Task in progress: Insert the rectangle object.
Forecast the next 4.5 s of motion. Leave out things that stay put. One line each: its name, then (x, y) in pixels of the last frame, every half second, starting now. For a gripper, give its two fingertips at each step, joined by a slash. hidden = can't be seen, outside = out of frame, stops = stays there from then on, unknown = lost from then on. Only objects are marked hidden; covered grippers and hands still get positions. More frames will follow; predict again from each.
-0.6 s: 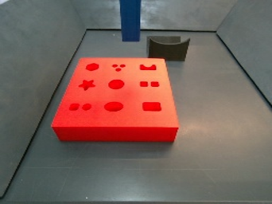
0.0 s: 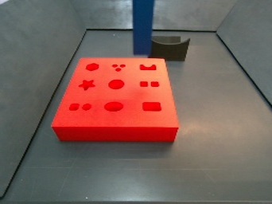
blue rectangular peg: (143, 16) (153, 33) (163, 49) (167, 61) (163, 66) (159, 69) (158, 69) (158, 76) (158, 87) (158, 98)
robot gripper: outside outside outside (156, 49)/(185, 49) (152, 54)/(181, 54) (148, 58)/(177, 59) (146, 58)/(174, 59) (147, 65)/(174, 65) (147, 76)/(173, 77) (147, 88)/(172, 87)

